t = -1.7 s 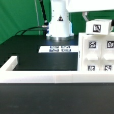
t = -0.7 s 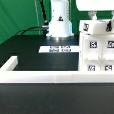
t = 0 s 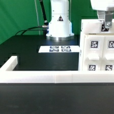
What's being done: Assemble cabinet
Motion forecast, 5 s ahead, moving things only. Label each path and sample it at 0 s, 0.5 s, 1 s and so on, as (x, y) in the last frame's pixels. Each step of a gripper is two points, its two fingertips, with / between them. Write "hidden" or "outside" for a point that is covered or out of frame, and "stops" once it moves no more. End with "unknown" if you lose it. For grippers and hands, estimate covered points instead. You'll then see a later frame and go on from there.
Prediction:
white cabinet top: (103, 26) (101, 27) (100, 27) (99, 28) (99, 28) (99, 28) (99, 28) (99, 28) (99, 28) (99, 28) (100, 28)
gripper: (103, 25)/(108, 27) (105, 25)/(108, 27) (108, 16)/outside (106, 16)/outside (103, 18)/outside (101, 19)/outside (106, 19)/outside (106, 21)/outside (98, 27)/(110, 24) (98, 30)/(106, 27) (97, 30)/(108, 28)

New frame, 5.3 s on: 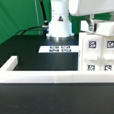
white cabinet top: (100, 28) (102, 28) (102, 27) (102, 27) (103, 27) (102, 28) (100, 28) stops
gripper: (95, 30)/(109, 28) (93, 30)/(112, 28) (93, 30)/(112, 29) (95, 30)/(112, 29) (100, 29)/(109, 30) (104, 28)/(105, 31) (106, 28)/(103, 31) (108, 21)/(106, 23) (107, 20)/(110, 21) (103, 19)/outside (100, 21)/outside

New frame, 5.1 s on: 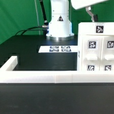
white cabinet top: (99, 29) (99, 29) (99, 29) (99, 29) (99, 29) (99, 29) (98, 29) (101, 29) (102, 29) (101, 29) (100, 28)
gripper: (98, 21)/outside (99, 21)/outside (99, 20)/outside (103, 24)/(110, 21) (103, 27)/(102, 25) (101, 28)/(102, 26) (98, 28)/(103, 26) (94, 27)/(109, 26) (92, 27)/(112, 26) (91, 27)/(111, 26) (91, 26)/(109, 25)

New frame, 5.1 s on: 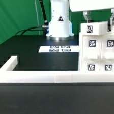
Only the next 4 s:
white cabinet top: (100, 28) (100, 28) (101, 28) (97, 28) stops
white cabinet body with doors: (99, 53) (100, 53) (99, 52) (95, 52) stops
gripper: (92, 26)/(109, 25) (95, 26)/(107, 26) (98, 25)/(103, 26) (99, 25)/(96, 27) (99, 25)/(96, 27) (102, 18)/(101, 19) (109, 12)/(110, 11) (110, 13)/(111, 12) (110, 13)/(112, 13)

